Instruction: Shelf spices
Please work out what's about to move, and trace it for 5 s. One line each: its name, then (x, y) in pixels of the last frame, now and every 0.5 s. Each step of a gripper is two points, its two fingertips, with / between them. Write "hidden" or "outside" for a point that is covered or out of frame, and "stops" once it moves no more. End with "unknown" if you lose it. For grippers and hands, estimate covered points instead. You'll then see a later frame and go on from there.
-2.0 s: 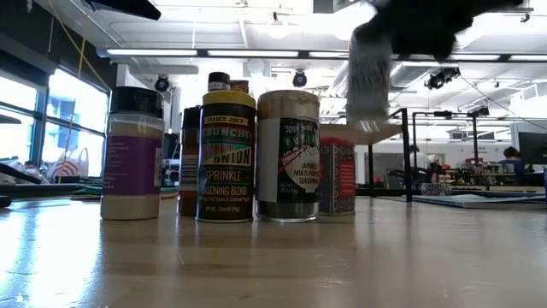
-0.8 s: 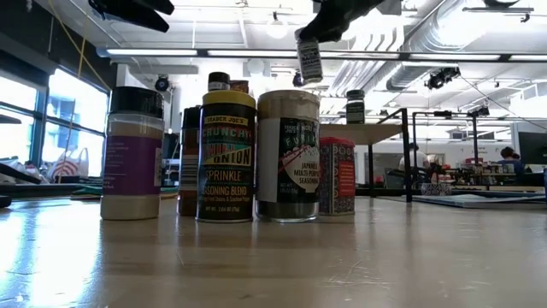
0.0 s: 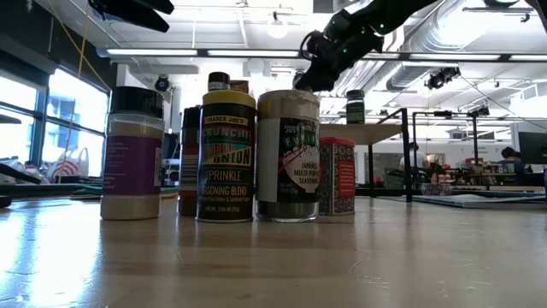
white-label bagel seasoning jar: (304, 95) hidden hidden (312, 111) (313, 110) (316, 110) (324, 110) (329, 110) stops
robot's right gripper: (295, 86)/(297, 92) (297, 95)/(299, 101) (299, 96)/(300, 101) (303, 97)/(305, 103) (306, 86)/(309, 91) (302, 89)/(304, 93) (310, 96)/(312, 98) (319, 92)/(322, 94) (325, 71)/(328, 73) (323, 1)/(321, 8) outside/(348, 13)

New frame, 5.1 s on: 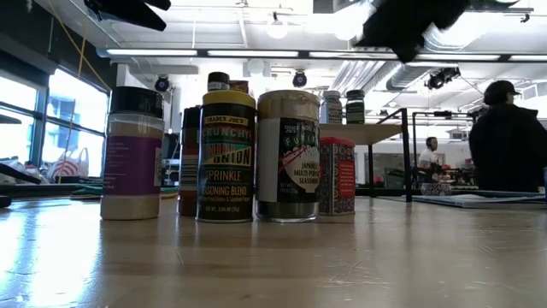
red spice tin: (332, 176) (332, 176) (329, 176) (325, 175) (311, 130) (297, 85) (286, 76) (283, 102) hidden hidden hidden
robot's right gripper: (364, 30)/(357, 47) (369, 121)/(372, 136) (322, 146)/(342, 154) (313, 161)/(335, 163) (324, 157)/(337, 157) (309, 21)/(313, 33) (288, 70)/(292, 76) (289, 94)/(293, 98) (292, 96)/(299, 101) (293, 58)/(300, 65) (286, 83)/(287, 84)

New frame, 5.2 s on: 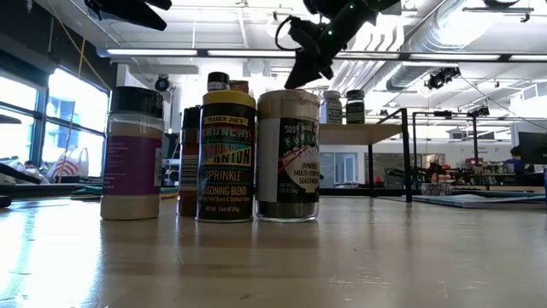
purple-label spice jar: (133, 153) (133, 153) (133, 153) (133, 153) (133, 153) (133, 153) (133, 153) (133, 153) (133, 153) (127, 154) (111, 146)
robot's left gripper: (168, 26)/(172, 7) (168, 27)/(171, 7) (168, 27)/(171, 7) (168, 27)/(171, 7) (168, 26)/(171, 6) (168, 26)/(171, 6) (168, 26)/(171, 6) (159, 36)/(161, 14) (143, 102)/(158, 80) (153, 132)/(167, 117) (129, 109)/(125, 101)
robot's right gripper: (286, 88)/(287, 89) (297, 96)/(297, 96) (302, 99)/(302, 99) (299, 85)/(299, 85) (310, 101)/(310, 100) (311, 104)/(311, 103) (303, 80)/(303, 80) (312, 49)/(312, 49) (350, 76)/(350, 76) (346, 87)/(346, 87) (347, 87)/(347, 87)

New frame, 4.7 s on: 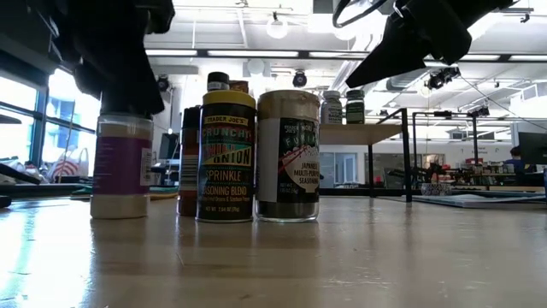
purple-label spice jar: (123, 154) (103, 140) (169, 74) (259, 14) (281, 37) (297, 62) (322, 104) (348, 147) (358, 163) (358, 163) (346, 162)
robot's left gripper: (149, 128)/(157, 113) (127, 100)/(117, 94) (181, 28)/(177, 5) outside (284, 35)/(289, 24) (303, 22)/(306, 8) (359, 123)/(366, 115) (353, 130)/(360, 114) (314, 58)/(319, 44) (221, 3)/outside (191, 9)/outside
robot's right gripper: (347, 87)/(347, 87) (347, 87)/(347, 87) (347, 87)/(347, 87) (347, 87)/(347, 87) (358, 86)/(358, 86) (405, 21)/(405, 21) (444, 18)/(444, 18) (450, 58)/(449, 59) (402, 84)/(401, 96) (369, 88)/(370, 103) (327, 115)/(334, 122)

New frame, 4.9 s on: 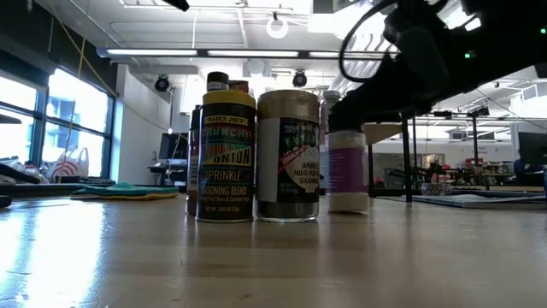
purple-label spice jar: (348, 162) (340, 163) (340, 163) (340, 163) (340, 163) (316, 94) (283, 52) (296, 83) (304, 92) (299, 98) (294, 101)
robot's left gripper: (191, 9)/outside (191, 9)/outside (191, 10)/outside (189, 11)/outside (187, 7)/outside (186, 4)/outside (183, 1)/outside (186, 7)/outside stops
robot's right gripper: (333, 116)/(338, 123) (318, 94)/(323, 101) (338, 57)/(327, 75) (341, 113)/(328, 124) (339, 129)/(329, 136) (314, 61)/(310, 72) (286, 30)/(290, 40) (291, 76)/(296, 82) (303, 72)/(307, 79) (295, 81)/(298, 88) (276, 73)/(281, 81)

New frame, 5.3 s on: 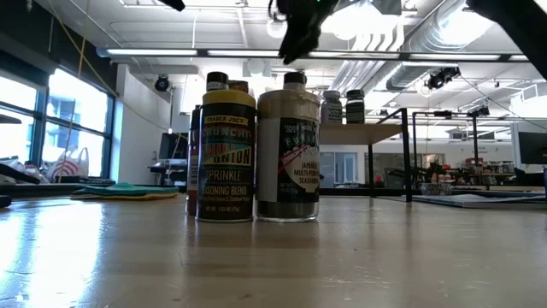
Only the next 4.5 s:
purple-label spice jar: (294, 101) (294, 101) (293, 102) (291, 104) (290, 105) (282, 106) stops
robot's left gripper: (187, 10)/outside outside outside (169, 0)/outside (170, 0)/outside (169, 3)/outside (167, 8)/outside (167, 8)/outside outside outside
robot's right gripper: (280, 56)/(284, 63) (289, 55)/(290, 58) (289, 82)/(289, 83) (281, 80)/(281, 80) (289, 73)/(289, 73) (281, 83)/(281, 83) (281, 88)/(281, 88) (277, 73)/(277, 73) (309, 9)/(309, 9) outside

